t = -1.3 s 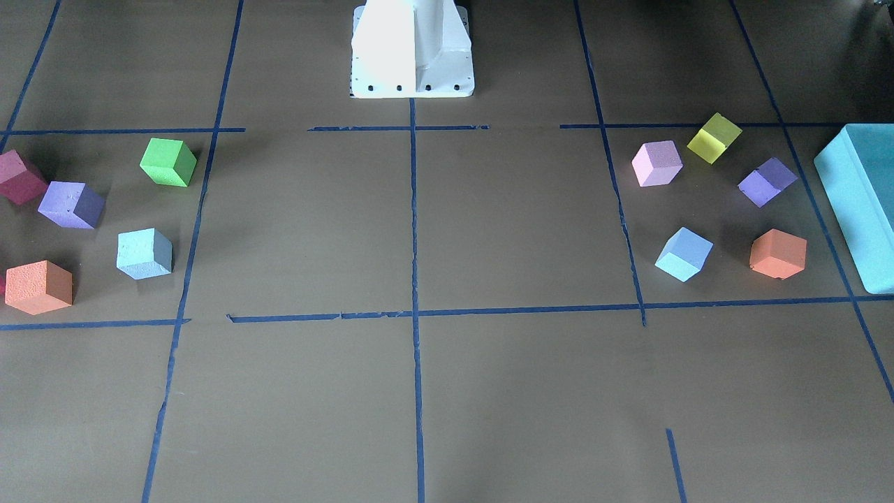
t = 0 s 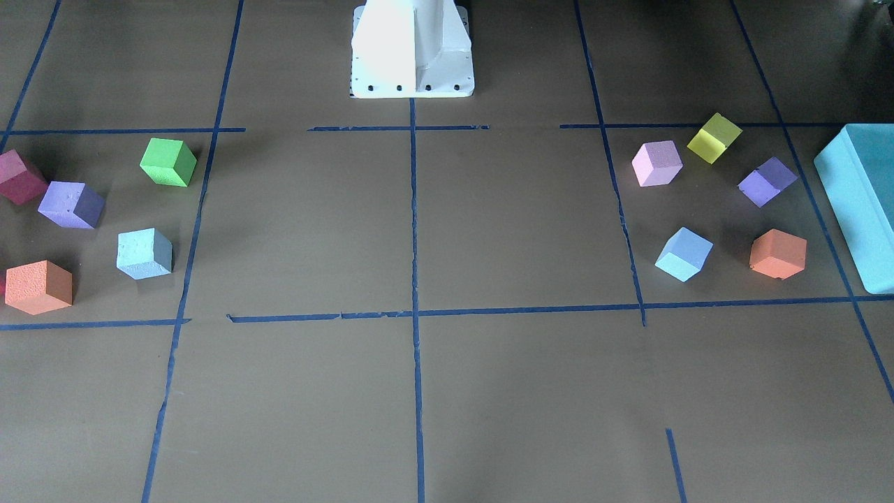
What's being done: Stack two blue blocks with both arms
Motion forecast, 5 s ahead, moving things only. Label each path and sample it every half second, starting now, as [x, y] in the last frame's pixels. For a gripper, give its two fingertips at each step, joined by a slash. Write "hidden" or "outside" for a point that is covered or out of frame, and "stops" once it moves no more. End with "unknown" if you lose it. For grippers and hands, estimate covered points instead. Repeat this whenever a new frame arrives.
light blue block: [144, 253] [144, 253] [144, 253] [144, 253] [144, 253] [144, 253] [160, 253] [198, 253] [298, 250] [411, 247] [417, 247]
robot's left gripper: outside outside outside outside outside outside outside outside/[892, 146] outside/[890, 145] stops
robot's right gripper: outside outside [61, 236]/[3, 244] [123, 246]/[67, 254] [158, 245]/[103, 253] [164, 249]/[110, 257] [170, 249]/[120, 256] [187, 248]/[156, 254] [338, 231]/[308, 234] [425, 245]/[398, 244] [435, 246]/[409, 245]

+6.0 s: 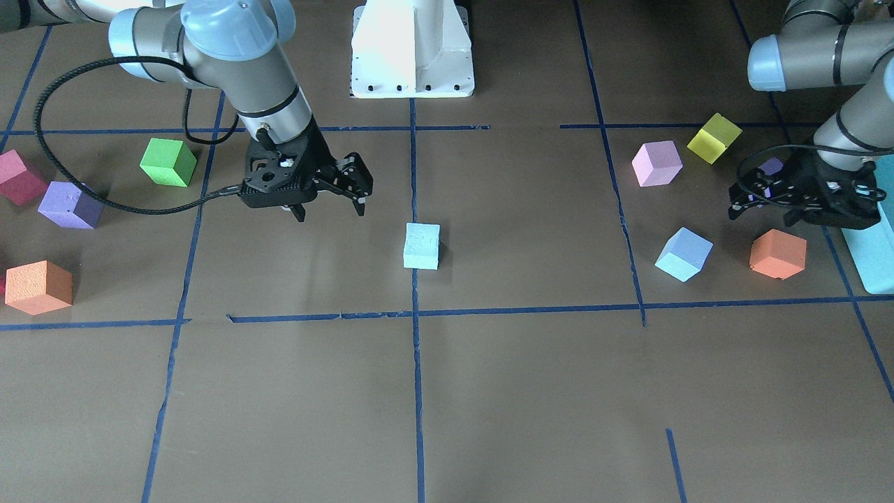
light blue block: [683, 254] [683, 254] [683, 254] [683, 254] [682, 254] [671, 254] [659, 254] [556, 243] [475, 233] [437, 228] [428, 228]
robot's left gripper: [780, 220]/[730, 213] [728, 273]/[681, 247] [717, 278]/[674, 248] [706, 269]/[664, 243] [699, 263]/[657, 238] [692, 261]/[654, 237] [665, 259]/[638, 246] [567, 254]/[539, 246] [479, 226]/[450, 221] [447, 224]/[418, 223] [437, 230]/[408, 229]
robot's right gripper: [365, 214]/[310, 219] [332, 219]/[276, 225] [328, 222]/[273, 227] [329, 222]/[275, 226] [329, 222]/[275, 226] [330, 222]/[276, 226] [324, 223]/[270, 227] [268, 239]/[211, 242] [227, 253]/[168, 254] [221, 263]/[163, 264] [222, 273]/[165, 276]

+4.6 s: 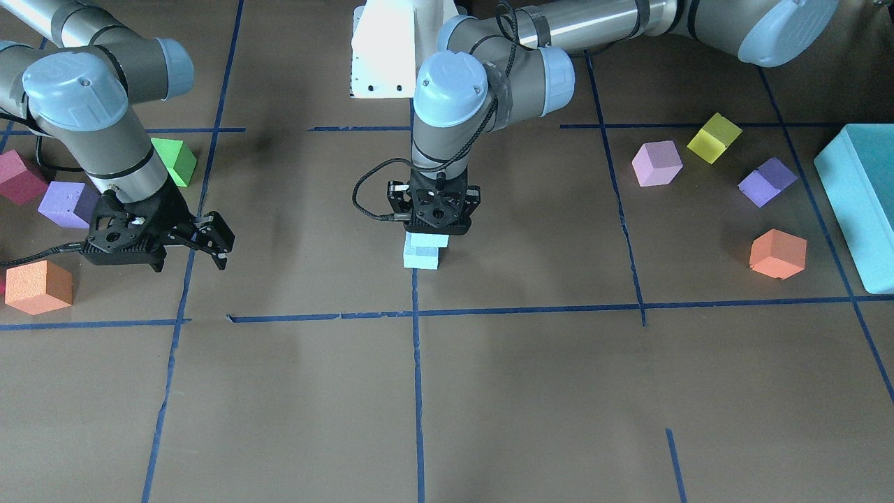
robot's left gripper: [443, 225]/[414, 224] [438, 230]/[409, 230] [439, 231]/[410, 230] [439, 234]/[410, 233] [437, 233]/[409, 231] [443, 230]/[401, 226] [448, 205]/[393, 197] [624, 197]/[561, 183] [893, 202]/[827, 180] outside outside
robot's right gripper: [222, 267]/[164, 269] [223, 273]/[165, 276] [223, 274]/[166, 276] [223, 273]/[166, 276] [223, 273]/[166, 276] [224, 273]/[166, 276] [220, 274]/[162, 277] [106, 282]/[44, 285] outside outside outside

